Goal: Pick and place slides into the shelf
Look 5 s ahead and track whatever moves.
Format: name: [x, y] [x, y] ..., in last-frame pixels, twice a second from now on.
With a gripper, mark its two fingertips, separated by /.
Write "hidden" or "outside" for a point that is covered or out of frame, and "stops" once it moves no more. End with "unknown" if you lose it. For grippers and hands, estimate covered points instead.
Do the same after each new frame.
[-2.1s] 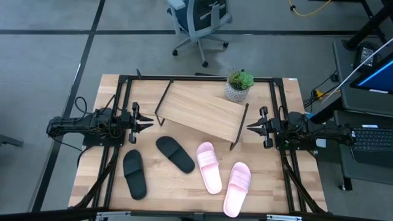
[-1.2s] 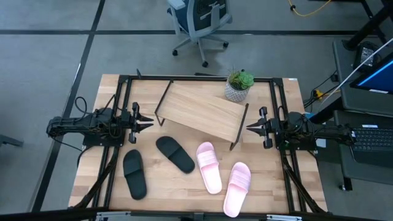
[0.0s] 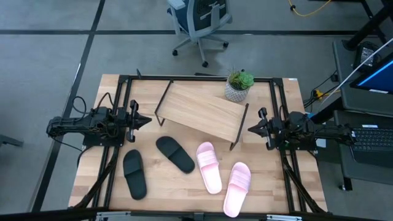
robot's left gripper: [152, 120]/[152, 120] [151, 119]/[151, 119] [155, 115]/[155, 115] [164, 126]/[164, 126] [166, 136]/[166, 136] [164, 141]/[164, 141] [165, 141]/[165, 141] [165, 142]/[165, 142] [162, 151]/[162, 151] [160, 154]/[160, 154] [160, 154]/[160, 154]
robot's right gripper: [248, 130]/[248, 130] [253, 132]/[253, 132] [257, 131]/[257, 131] [251, 134]/[251, 134] [244, 145]/[244, 145] [242, 164]/[242, 164] [241, 176]/[241, 176] [234, 186]/[234, 186] [229, 196]/[229, 196] [240, 196]/[240, 195] [237, 192]/[237, 191]

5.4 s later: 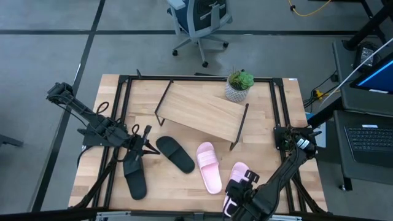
pink slide sandal: [237, 189] [237, 189] [237, 189] [237, 189] [237, 188] [237, 187] [236, 185] [235, 184] [230, 183] [225, 181] [215, 167]
robot's right gripper: [235, 193]/[238, 187] [237, 189]/[240, 183] [237, 189]/[240, 183] [240, 187]/[243, 181] [241, 185]/[243, 181] [240, 184]/[243, 180] [240, 180]/[241, 180] [242, 179]/[242, 179] [237, 176]/[237, 176] [228, 172]/[229, 172] [218, 158]/[219, 158]

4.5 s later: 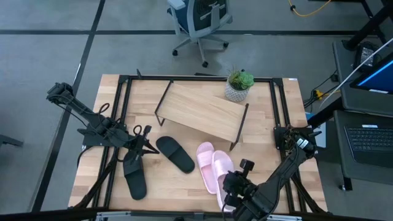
pink slide sandal: [225, 181] [215, 167] [203, 144] [202, 130] [203, 121] [205, 118] [217, 119] [224, 120] [225, 122] [227, 124] [228, 123]
robot's left gripper: [159, 153]/[159, 153] [160, 152]/[160, 152] [161, 148]/[161, 148] stops
robot's right gripper: [228, 172]/[229, 172] [218, 158]/[219, 158] [207, 137]/[207, 136] [205, 119]/[205, 119] [207, 114]/[207, 113] [209, 113]/[210, 113] [226, 114]/[226, 114] [229, 110]/[229, 110] [229, 113]/[230, 112] [232, 116]/[232, 116] [233, 116]/[233, 116]

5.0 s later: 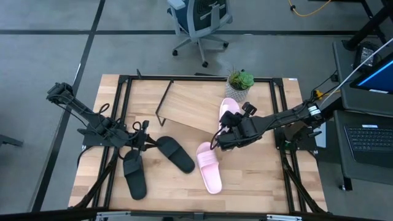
robot's right gripper: [233, 116]/[233, 116] [231, 115]/[232, 115] [232, 114]/[232, 113] [232, 116]/[233, 115] [232, 117]/[233, 114] [230, 123]/[235, 116] [217, 122]/[220, 117] [213, 112]/[213, 112] [214, 107]/[215, 107] [220, 113]/[221, 113] [223, 110]/[223, 110]

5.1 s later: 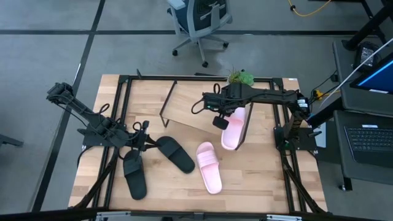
robot's left gripper: [161, 146]/[161, 146] [161, 146]/[161, 146] [161, 146]/[161, 146] [162, 146]/[162, 146] [162, 146]/[162, 146] [161, 152]/[161, 152] [164, 151]/[164, 151] stops
robot's right gripper: [224, 110]/[224, 110] [223, 106]/[223, 106] [225, 109]/[225, 109] [219, 155]/[219, 155] [215, 167]/[215, 166] [216, 176]/[216, 176] [216, 169]/[216, 168] [213, 173]/[213, 169] [211, 180]/[210, 179] [211, 173]/[211, 171] [211, 173]/[211, 167]

